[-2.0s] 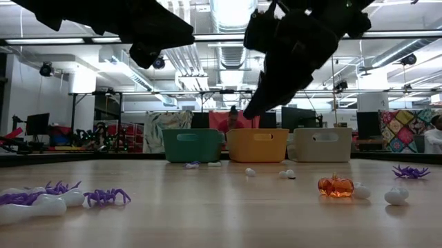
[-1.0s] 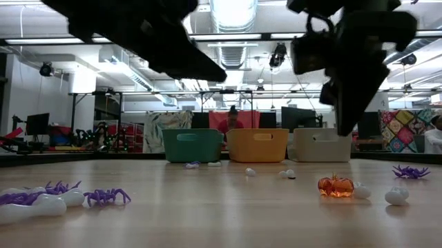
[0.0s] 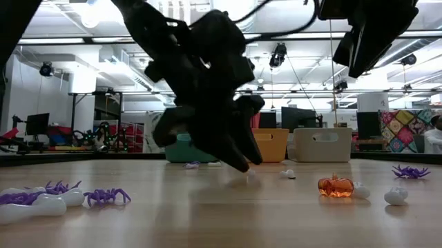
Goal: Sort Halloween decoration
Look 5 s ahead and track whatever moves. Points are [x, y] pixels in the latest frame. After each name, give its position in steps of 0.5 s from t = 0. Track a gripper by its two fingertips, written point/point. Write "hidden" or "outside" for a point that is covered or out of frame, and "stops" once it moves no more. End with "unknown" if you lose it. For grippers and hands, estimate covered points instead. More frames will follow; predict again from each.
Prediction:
robot's left gripper: [256, 160]/[245, 165] [256, 170]/[249, 173] [244, 158]/[244, 158] [219, 92]/[219, 92] [196, 116]/[196, 116] [203, 129]/[203, 129] [201, 135]/[201, 135] [190, 114]/[190, 113] [195, 83]/[195, 82] [187, 74]/[187, 72] [187, 70]/[187, 68]
robot's right gripper: [359, 69]/[356, 74] [359, 72]/[355, 77] [357, 71]/[353, 76] [351, 70]/[348, 75] [345, 73]/[342, 77] [342, 74]/[340, 78] [343, 74]/[340, 78] [325, 77]/[324, 80] [369, 111]/[368, 115] [433, 137]/[432, 138] [422, 155]/[419, 155]

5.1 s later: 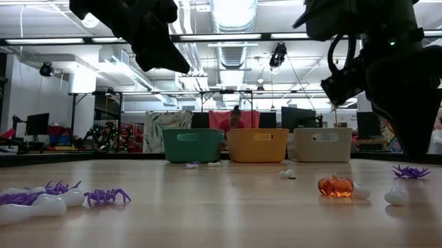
robot's left gripper: [187, 70]/[187, 68] [189, 68]/[189, 66] [190, 67]/[191, 65] [196, 60]/[196, 58] [194, 61]/[194, 59] [195, 59]/[195, 57] [195, 59]/[195, 57] [193, 63]/[193, 61] [179, 88]/[179, 86] [146, 66]/[144, 60] [97, 50]/[93, 43]
robot's right gripper: [421, 160]/[418, 159] [417, 175]/[414, 172] [413, 170]/[413, 169] [324, 111]/[324, 111] [295, 108]/[295, 108] [316, 140]/[316, 140] [314, 143]/[315, 142] [312, 135]/[314, 135] [296, 91]/[297, 91] [291, 69]/[291, 70] [285, 57]/[285, 58]

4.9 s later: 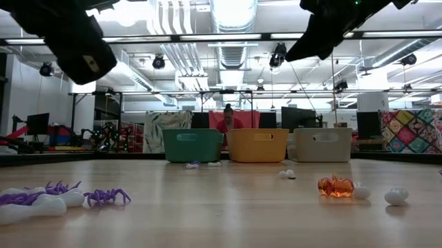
purple toy spider: [58, 189] [58, 189] [58, 189] [62, 189] [67, 188] [95, 150] [159, 112] [188, 98] [196, 87] [197, 87] [199, 92]
robot's left gripper: [102, 49]/[97, 42] [85, 129]/[76, 120] [68, 183]/[50, 178] [64, 189]/[54, 188] [65, 187]/[65, 187] [94, 143]/[94, 143] [156, 107]/[156, 107] [184, 92]/[184, 92] [190, 83]/[190, 83] stops
robot's right gripper: [286, 59]/[286, 60] [284, 56]/[284, 57] [284, 56]/[284, 58] [284, 56]/[284, 58] [284, 56]/[284, 58] [283, 55]/[283, 57] [246, 77]/[246, 78] [220, 92]/[220, 93] [203, 82]/[204, 90] [199, 83]/[199, 87] [196, 89]/[196, 89]

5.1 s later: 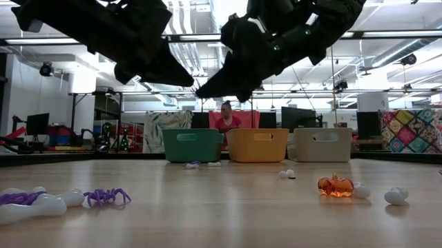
purple toy spider: [199, 93] [241, 105] hidden hidden hidden hidden hidden hidden hidden hidden hidden
robot's left gripper: [191, 82]/[192, 81] [188, 83]/[195, 79] [188, 83]/[195, 79] [188, 86]/[196, 82] [188, 86]/[196, 82] [188, 86]/[196, 83] [190, 104]/[198, 103] [192, 105]/[200, 104] [206, 130]/[211, 131] [211, 147]/[216, 149] [210, 157]/[215, 161]
robot's right gripper: [199, 93]/[199, 93] [240, 106]/[240, 106] [281, 108]/[281, 108] [315, 134]/[315, 134] [312, 141]/[314, 140] [308, 121]/[310, 121] [288, 91]/[290, 91] [285, 93]/[285, 95] stops

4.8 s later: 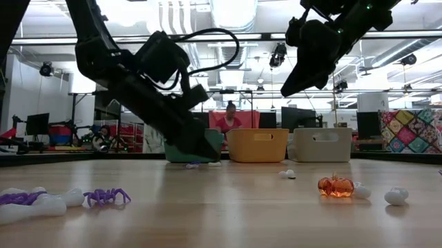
small white toy bone: [192, 166] [189, 166] [142, 165] [125, 165] [119, 164] stops
robot's left gripper: [211, 152]/[216, 156] [213, 162]/[217, 165] [215, 162]/[216, 162] [222, 115]/[222, 115] [189, 88]/[189, 88] [186, 102]/[186, 102] [186, 130]/[186, 130] [191, 135]/[191, 135] [195, 128]/[196, 129] [192, 98]/[194, 97] [162, 82]/[165, 80]

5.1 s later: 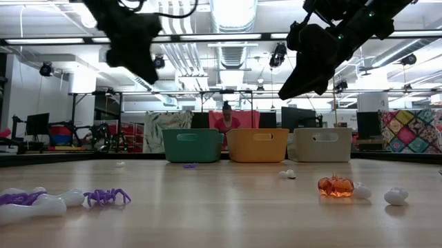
robot's left gripper: [153, 83]/[156, 80] [120, 129]/[125, 127] [132, 149]/[140, 150] [114, 162]/[122, 165] [120, 168]/[121, 168] [158, 124]/[158, 124] [192, 94]/[192, 94] [192, 104]/[192, 104] [187, 137]/[187, 137] [195, 135]/[195, 135] [193, 127]/[194, 126]

